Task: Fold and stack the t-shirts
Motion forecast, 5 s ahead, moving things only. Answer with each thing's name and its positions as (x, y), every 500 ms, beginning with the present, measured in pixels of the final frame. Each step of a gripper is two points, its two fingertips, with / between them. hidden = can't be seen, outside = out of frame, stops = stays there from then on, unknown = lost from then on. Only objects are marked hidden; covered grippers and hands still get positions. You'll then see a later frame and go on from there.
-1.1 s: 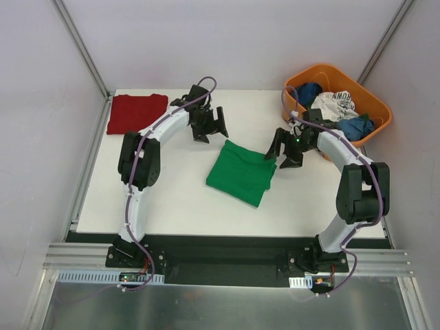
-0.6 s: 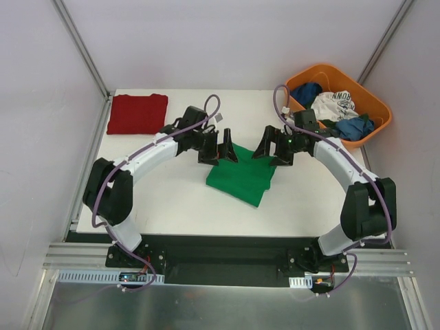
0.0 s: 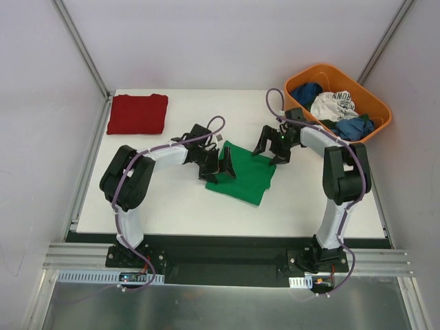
green t-shirt: (241, 173) (241, 176) (239, 179) (238, 180) (238, 179) (239, 179) (239, 179) (244, 182) (222, 166) (178, 131) (165, 118)
robot's left gripper: (218, 181)/(236, 177) (219, 188)/(237, 185) (218, 167)/(237, 164) (220, 165)/(239, 160) (217, 166)/(236, 161) (205, 159)/(225, 156) (208, 173)/(225, 170) (224, 177)/(226, 177) (201, 162)/(202, 162) (162, 118)/(163, 118) (149, 101)/(150, 101)
robot's right gripper: (253, 155)/(270, 163) (254, 151)/(271, 157) (245, 181)/(258, 185) (244, 198)/(258, 205) (247, 197)/(262, 203) (264, 176)/(283, 176) (273, 176)/(293, 178) (274, 180)/(294, 181) (276, 181)/(297, 182) (278, 181)/(300, 181) (281, 180)/(303, 181)

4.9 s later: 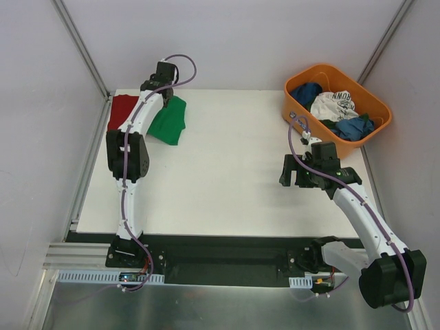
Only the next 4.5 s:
green t-shirt: (165, 119) (161, 113) (158, 106) (154, 103) (147, 105) (139, 107) stops
robot's left gripper: (150, 103)/(151, 103) (145, 94)/(146, 94) (143, 84)/(144, 85) (136, 83)/(138, 83) (130, 89)/(131, 89) (109, 90)/(131, 96) (120, 94)/(143, 96) (160, 126)/(184, 124) (166, 171)/(189, 169) (165, 168)/(188, 164)
robot's right gripper: (281, 180)/(303, 181) (281, 181)/(304, 181) (280, 182)/(302, 182) (280, 182)/(302, 182) (283, 179)/(305, 180) (284, 174)/(307, 177) (284, 170)/(307, 174) (284, 171)/(307, 175) (282, 178)/(305, 182) (281, 175)/(304, 177)

